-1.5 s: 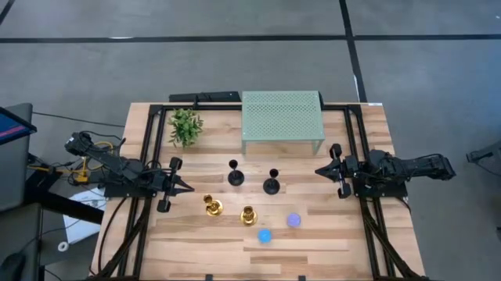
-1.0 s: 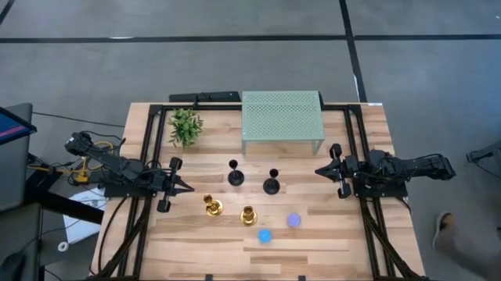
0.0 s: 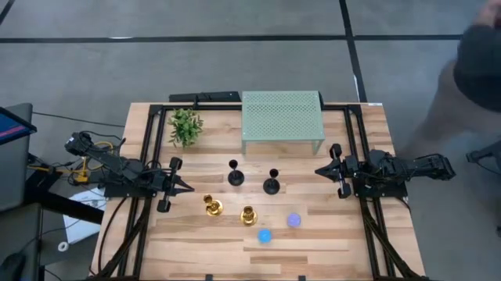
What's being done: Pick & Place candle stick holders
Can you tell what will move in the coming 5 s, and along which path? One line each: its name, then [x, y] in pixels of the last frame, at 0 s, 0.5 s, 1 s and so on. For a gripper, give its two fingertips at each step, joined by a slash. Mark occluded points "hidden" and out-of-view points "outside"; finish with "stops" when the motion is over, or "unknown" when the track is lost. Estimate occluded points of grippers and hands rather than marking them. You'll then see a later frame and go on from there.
robot's left gripper: [195, 190]/[195, 191] [195, 190]/[195, 191] [195, 190]/[195, 191] [195, 190]/[194, 191] [194, 190]/[194, 190] [194, 190]/[194, 190] [194, 189]/[194, 190] [198, 185]/[198, 185] [202, 186]/[202, 186] [202, 195]/[202, 196] [204, 191]/[204, 195]

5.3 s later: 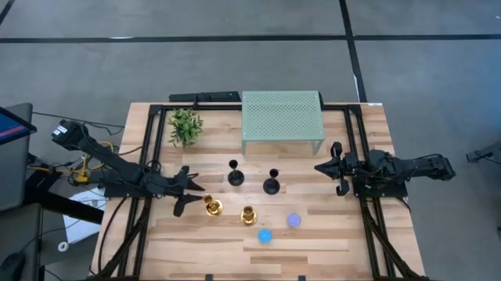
gold candlestick holder: [212, 205] [212, 205] [212, 205] [212, 204] [212, 198] [213, 179] [221, 169] [230, 163] [239, 156] stops
robot's left gripper: [205, 191]/[204, 199] [210, 198]/[209, 204] [213, 201]/[212, 208] [216, 204]/[215, 209] [217, 202]/[217, 203] [219, 180]/[219, 181] [220, 165]/[220, 166] [229, 162]/[229, 163] [243, 156]/[243, 157] stops
robot's right gripper: [315, 167]/[315, 167] [315, 167]/[315, 167] [315, 167]/[315, 167] [315, 167]/[315, 167] [315, 167]/[315, 167] [315, 164]/[315, 164] [315, 162]/[315, 162] [323, 156]/[323, 156] [306, 154]/[306, 154] [267, 155]/[267, 155] [250, 154]/[249, 147]

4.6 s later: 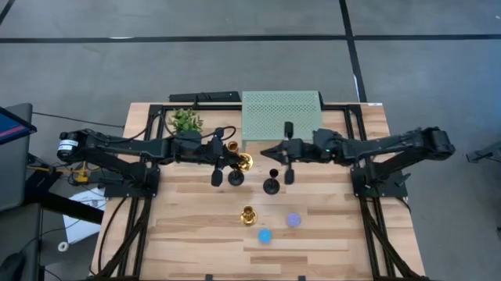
gold candlestick holder: [240, 157] [240, 157] [240, 157] [240, 157] [243, 151] [262, 134] [280, 117] [291, 104] [302, 92] [306, 88] [304, 92]
robot's left gripper: [243, 158]/[243, 159] [244, 158]/[244, 159] [243, 158]/[243, 159] [243, 158]/[243, 159] [243, 155]/[243, 159] [231, 155]/[231, 158] [224, 157]/[223, 161] [223, 160]/[223, 163] stops
robot's right gripper: [260, 153]/[260, 153] [246, 158]/[246, 149] [236, 158]/[235, 152] [235, 155]/[235, 155] [238, 152]/[238, 152] [258, 128]/[258, 128] [290, 102]/[290, 102] [300, 84]/[300, 84] [307, 79]/[307, 79] [307, 81]/[307, 81] [301, 95]/[303, 93]

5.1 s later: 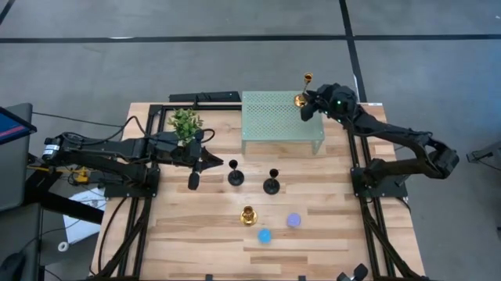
black candlestick holder: [272, 183] [272, 183] [272, 183] [272, 183] [272, 183] [271, 184] [270, 183] [271, 173] [274, 147] [275, 127] [276, 107]
robot's right gripper: [301, 94]/[304, 92] [313, 113]/[315, 110] [308, 158]/[308, 155] [291, 175]/[290, 172] [277, 183]/[277, 180] [270, 184]/[269, 181] [269, 182]/[269, 182] [271, 173]/[271, 173] [273, 141]/[273, 141] [278, 109]/[278, 109] [273, 95]/[273, 95]

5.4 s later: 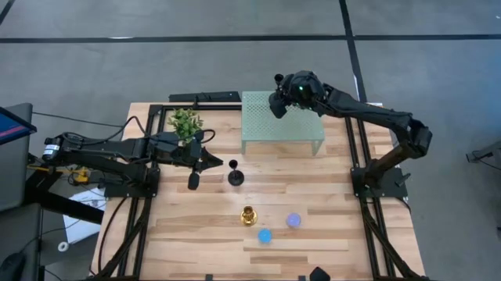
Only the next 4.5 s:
black candlestick holder: [277, 91] [277, 95] [278, 99] [278, 101] stops
robot's right gripper: [276, 90]/[276, 90] [274, 96]/[274, 96] [276, 99]/[276, 99] [277, 101]/[277, 101] [279, 99]/[279, 99] [277, 103]/[279, 101] [278, 106]/[280, 104] [280, 103]/[282, 100] [286, 114]/[288, 111] [284, 132]/[284, 131]

